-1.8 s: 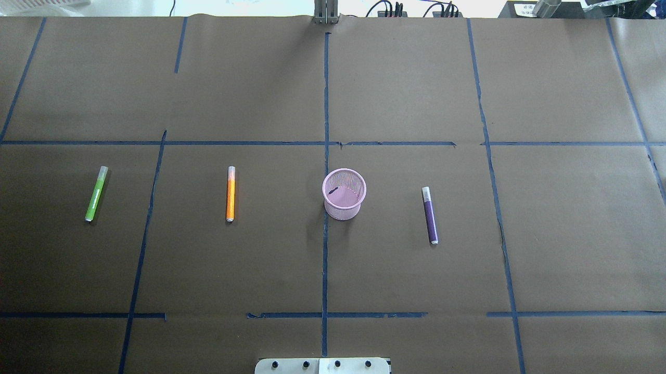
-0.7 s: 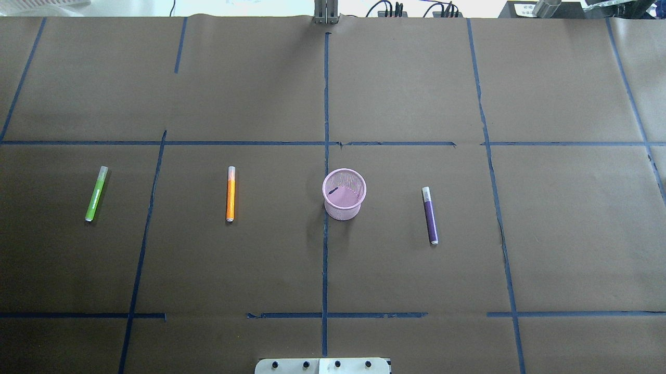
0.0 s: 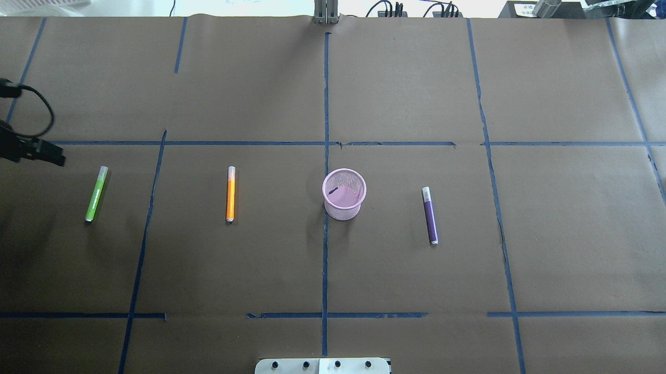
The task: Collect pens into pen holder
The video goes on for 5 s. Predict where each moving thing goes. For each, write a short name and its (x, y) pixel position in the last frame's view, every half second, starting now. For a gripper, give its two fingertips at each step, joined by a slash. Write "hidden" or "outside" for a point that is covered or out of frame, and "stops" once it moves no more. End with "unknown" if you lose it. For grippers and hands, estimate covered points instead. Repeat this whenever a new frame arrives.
green highlighter pen: (97, 193) (97, 193) (97, 193) (97, 193) (98, 193) (120, 167) (152, 128) (196, 103) (263, 122) (315, 149) (329, 166)
robot's left gripper: (20, 157)/(61, 161) (74, 180)/(111, 184) (89, 183)/(122, 186) (94, 185)/(114, 187) (95, 186)/(109, 187) (99, 172)/(106, 173) (133, 120)/(140, 120) (200, 90)/(207, 89) (259, 115)/(267, 113) (307, 141)/(315, 139) (329, 160)/(336, 158)

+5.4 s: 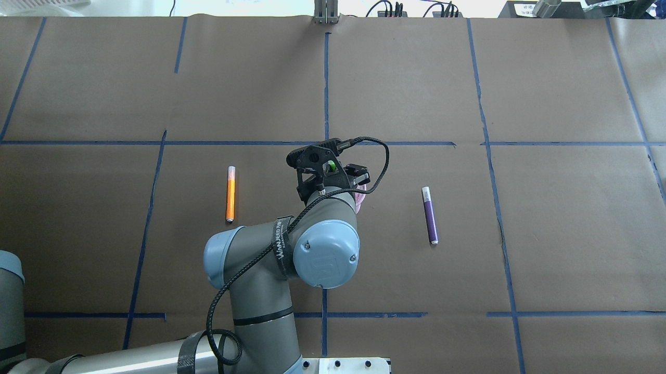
green highlighter pen: (337, 178) (342, 183) (347, 188) stops
robot's left gripper: (331, 168)/(338, 166) (334, 169)/(347, 165) (316, 169)/(358, 163) (265, 158)/(308, 162) (204, 151)/(245, 163) (195, 151)/(236, 165) stops

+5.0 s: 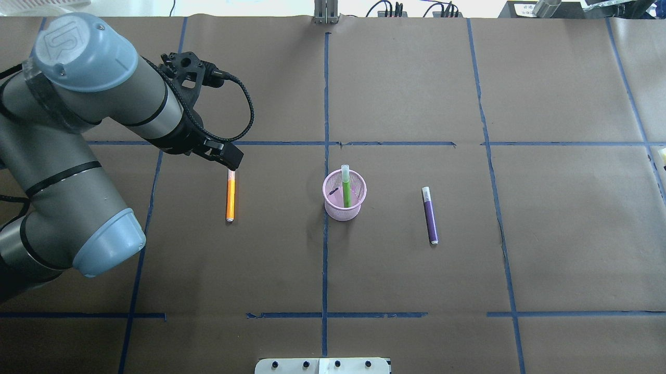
yellow highlighter pen: (665, 172) (651, 115) (589, 71) (485, 88) (407, 123) (369, 152) (356, 168) (344, 187) stops
robot's left gripper: (193, 151)/(234, 165) (192, 152)/(234, 165) (195, 154)/(236, 167) (197, 157)/(238, 169) (197, 157)/(238, 170) (197, 158)/(239, 170) (197, 158)/(238, 171) (197, 158)/(239, 171) (197, 160)/(239, 170) (205, 180)/(248, 183) (218, 189)/(257, 189)
robot's right gripper: outside (647, 107)/(654, 106) (582, 63)/(590, 64) (480, 81)/(488, 81) (398, 119)/(406, 120) (366, 145)/(374, 146) (358, 162)/(366, 162) (349, 166)/(367, 168) (347, 161)/(389, 167) (390, 138)/(434, 144) (457, 124)/(502, 121)

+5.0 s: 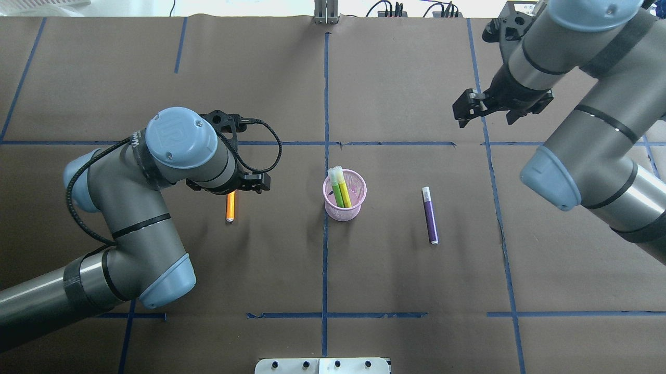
orange highlighter pen: (231, 194) (231, 194) (231, 194) (231, 194) (236, 171) (241, 147) (259, 129) (305, 133) (342, 151) (349, 157) (351, 160)
robot's left gripper: (219, 189)/(257, 189) (218, 191)/(254, 191) (219, 191)/(250, 191) (225, 187)/(242, 187) (229, 184)/(236, 184) (231, 157)/(238, 156) (248, 114)/(256, 113) (305, 124)/(313, 125) (341, 143)/(350, 145) (344, 148)/(352, 150) (349, 149)/(357, 151)
robot's right gripper: (459, 124)/(504, 121) (473, 125)/(516, 121) stops

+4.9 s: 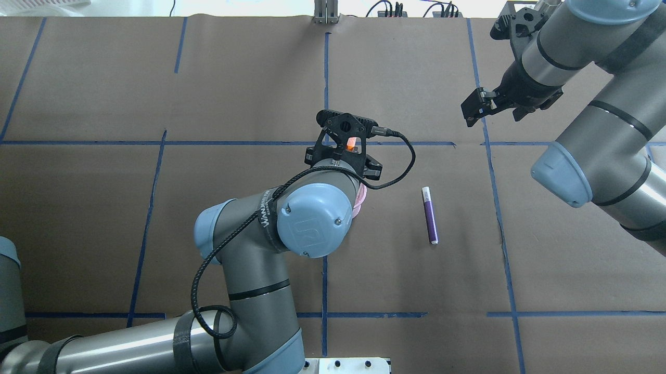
orange highlighter pen: (350, 159) (355, 163) (357, 172) (356, 178) (356, 181) stops
robot's left gripper: (346, 149)/(354, 151) (352, 150)/(360, 152) (353, 157)/(361, 159) (349, 159)/(372, 166) (345, 156)/(387, 171) (299, 152)/(340, 164) (241, 142)/(281, 152) (235, 140)/(275, 149) stops
robot's right gripper: (469, 123)/(513, 117) (470, 124)/(514, 118) (472, 125)/(515, 119) (471, 124)/(515, 119) (469, 127)/(512, 122) (449, 147)/(491, 144) (436, 179)/(475, 177) (429, 198)/(464, 196) (423, 211)/(452, 208) (425, 214)/(441, 212) (427, 211)/(434, 210)

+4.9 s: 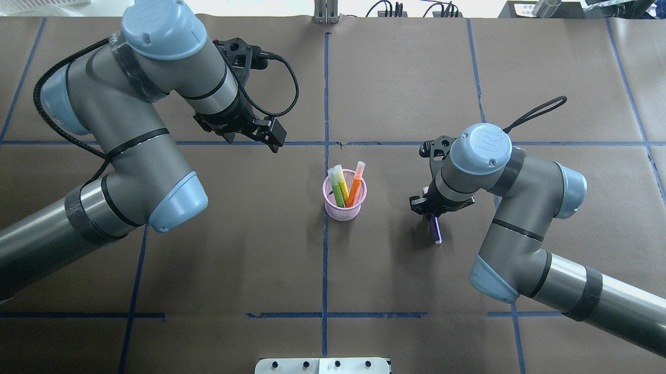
purple highlighter pen: (433, 215) (428, 179) (408, 142) (380, 135) (360, 148) (353, 159) (350, 176) (349, 185) stops
robot's left gripper: (235, 140)/(275, 149) (230, 141)/(271, 150) (222, 148)/(262, 156) (220, 153)/(259, 161) (220, 153)/(259, 161) (221, 153)/(260, 161) (221, 153)/(261, 161) (222, 152)/(261, 161) (222, 152)/(262, 160) (200, 139)/(241, 147) (129, 108)/(168, 121)
robot's right gripper: (428, 214)/(436, 213) (423, 179)/(430, 179) (409, 131)/(417, 132) (378, 131)/(386, 133) (355, 143)/(363, 145) (349, 158)/(358, 160) (350, 162)/(359, 163) (337, 163)/(369, 168) (343, 156)/(388, 163) (392, 144)/(439, 149) (496, 120)/(542, 113)

